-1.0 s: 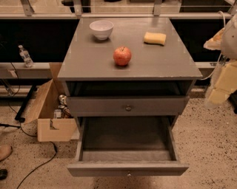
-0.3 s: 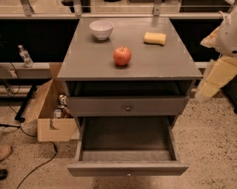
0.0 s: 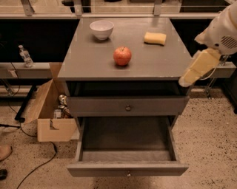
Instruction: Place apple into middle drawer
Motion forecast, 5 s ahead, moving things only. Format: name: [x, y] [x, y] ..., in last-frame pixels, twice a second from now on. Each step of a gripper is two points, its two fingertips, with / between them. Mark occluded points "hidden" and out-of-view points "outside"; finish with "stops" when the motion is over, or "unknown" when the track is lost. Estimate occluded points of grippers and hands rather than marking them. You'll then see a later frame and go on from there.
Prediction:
red apple: [122, 56] [122, 56] [122, 56] [122, 56] [122, 56] [122, 56] [122, 56] [121, 56] [119, 57] [129, 59] [148, 70]
robot gripper: [182, 83]/[196, 40] [166, 72]/[184, 36] [147, 62]/[167, 32] [143, 63]/[163, 34] [136, 63]/[155, 37] [126, 63]/[145, 39] [117, 64]/[135, 41] [112, 63]/[126, 45] [112, 61]/[118, 51] [124, 64]/[129, 51] [143, 78]/[147, 62]

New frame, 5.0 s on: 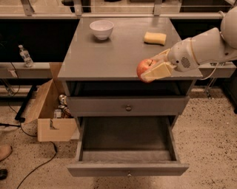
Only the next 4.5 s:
red apple: [148, 70] [146, 77] [142, 95] [138, 119] [134, 142] [131, 143] [126, 145] [122, 145] [118, 145] [117, 145]
robot gripper: [143, 78]/[147, 62] [141, 84]/[145, 67] [137, 101]/[141, 86] [132, 125]/[137, 111] [127, 148]/[132, 136] [125, 148]/[130, 137] [120, 149]/[125, 139] [116, 149]/[121, 139] [112, 149]/[117, 140] [110, 148]/[118, 138]

